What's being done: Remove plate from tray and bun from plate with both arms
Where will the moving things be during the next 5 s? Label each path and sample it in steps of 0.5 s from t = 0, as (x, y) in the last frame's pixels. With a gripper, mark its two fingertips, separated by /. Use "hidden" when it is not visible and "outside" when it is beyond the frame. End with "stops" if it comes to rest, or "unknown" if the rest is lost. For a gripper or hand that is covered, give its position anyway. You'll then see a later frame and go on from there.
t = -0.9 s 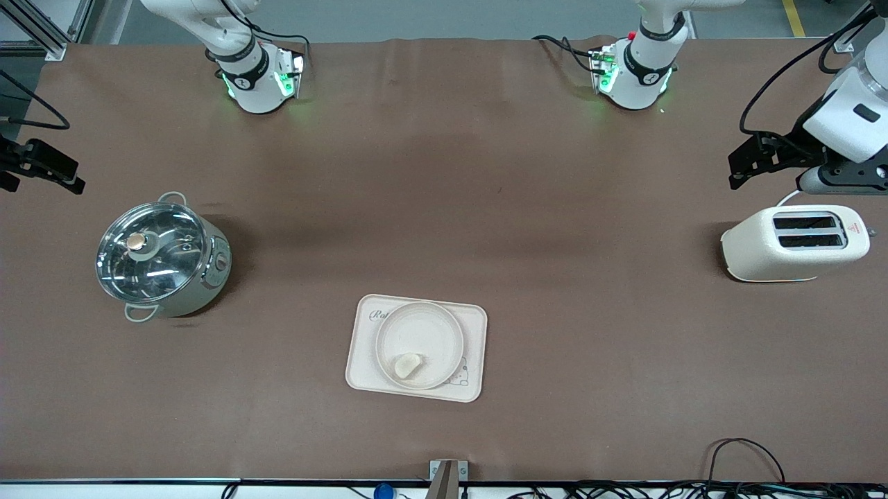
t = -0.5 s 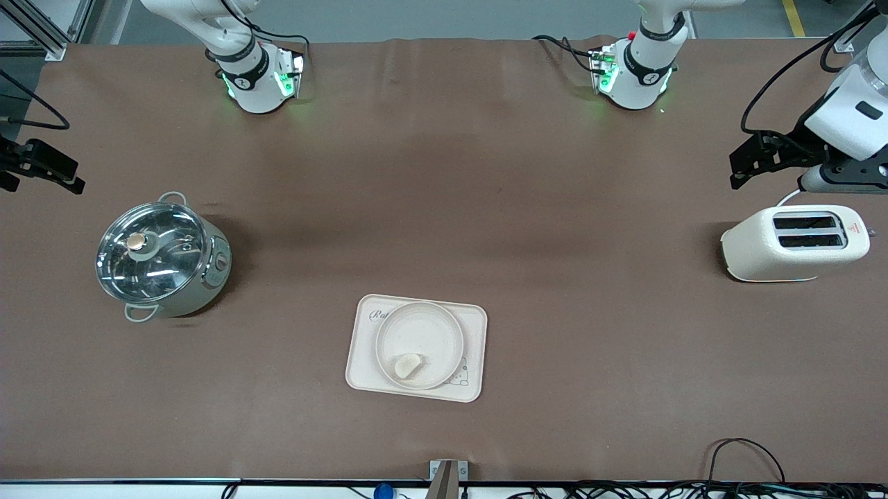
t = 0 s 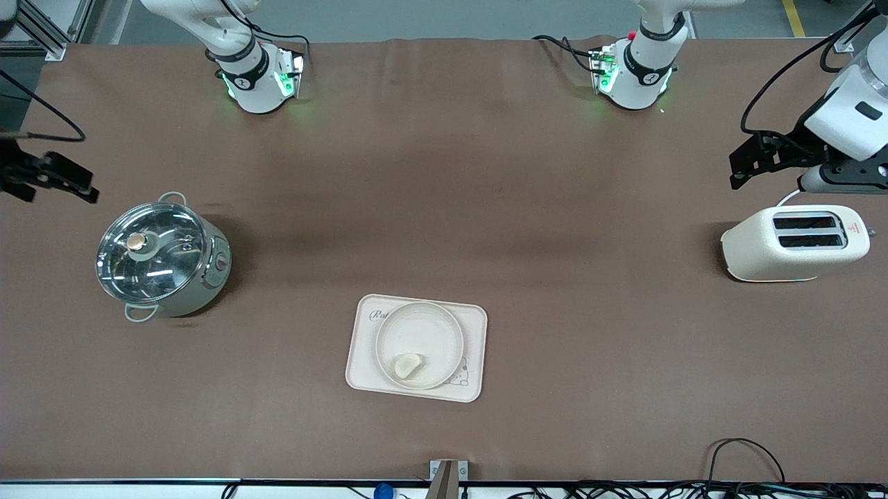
round cream plate: (420, 345) (420, 345) (420, 345) (420, 345) (422, 346) (425, 347) (428, 349) (434, 304) (438, 258) (434, 244) (433, 244)
small white bun: (408, 366) (408, 366) (408, 366) (408, 366) (409, 367) (412, 368) (414, 370) (421, 325) (427, 277) (425, 262) (423, 262)
robot's right gripper: (36, 197)/(95, 198) (200, 284)/(242, 286) (325, 304)/(360, 311) (351, 326)/(384, 334) (358, 337)/(386, 345) (378, 338)/(383, 339) (389, 340)/(390, 341) (394, 299)/(395, 299) (398, 245)/(399, 245) (394, 241)/(396, 241) (385, 242)/(400, 241)

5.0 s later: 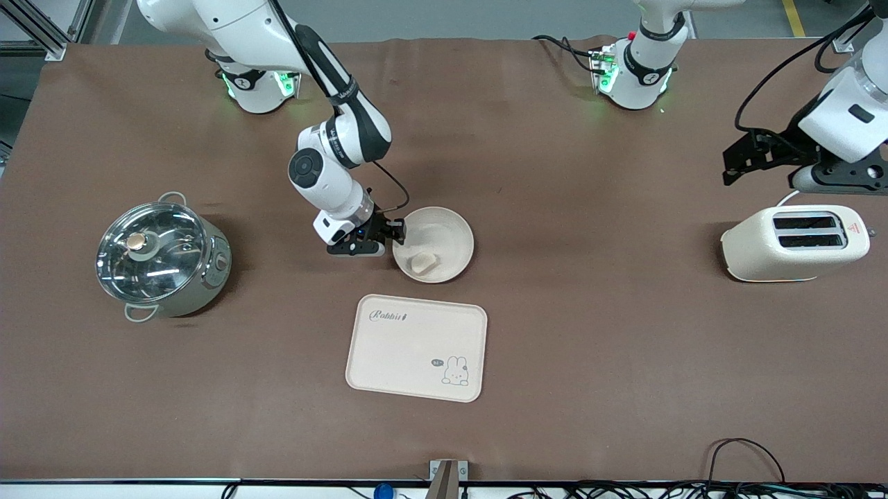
small white bun: (423, 262) (423, 262) (423, 262) (423, 262) (423, 262) (423, 262) (445, 269) (538, 300) (614, 325) (603, 318) (598, 324)
robot's left gripper: (728, 180)/(788, 183) (553, 208)/(604, 211) (431, 254)/(471, 256) (405, 250)/(442, 250) (407, 257)/(442, 257) (414, 261)/(430, 261) (436, 265)/(441, 264) (559, 302)/(565, 302) (618, 322)/(627, 323) (606, 314)/(645, 322) (634, 309)/(681, 317)
robot's right gripper: (384, 242)/(400, 241) (324, 250)/(357, 252) (175, 232)/(220, 234) (91, 203)/(142, 208) (35, 161)/(93, 166) (37, 164)/(94, 168) (36, 166)/(94, 170) (40, 175)/(97, 179) stops

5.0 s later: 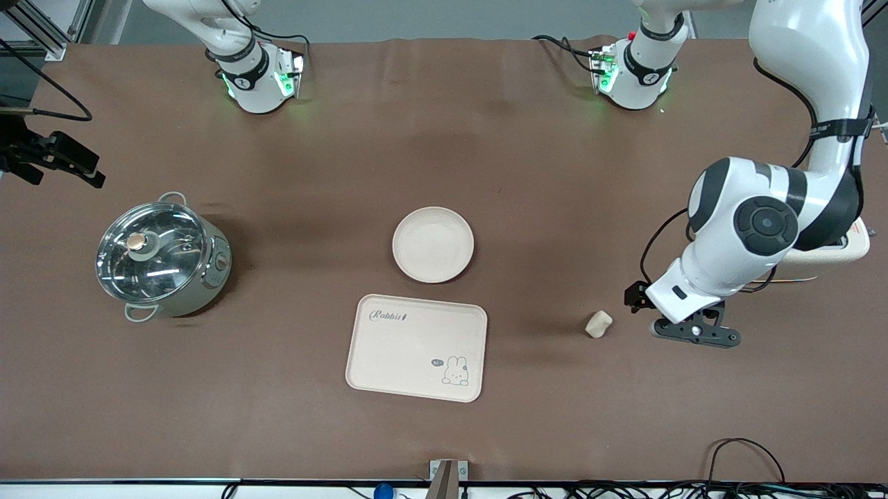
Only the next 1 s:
robot's left gripper: (634, 309)/(682, 317) (697, 246)/(756, 249) (727, 182)/(790, 184)

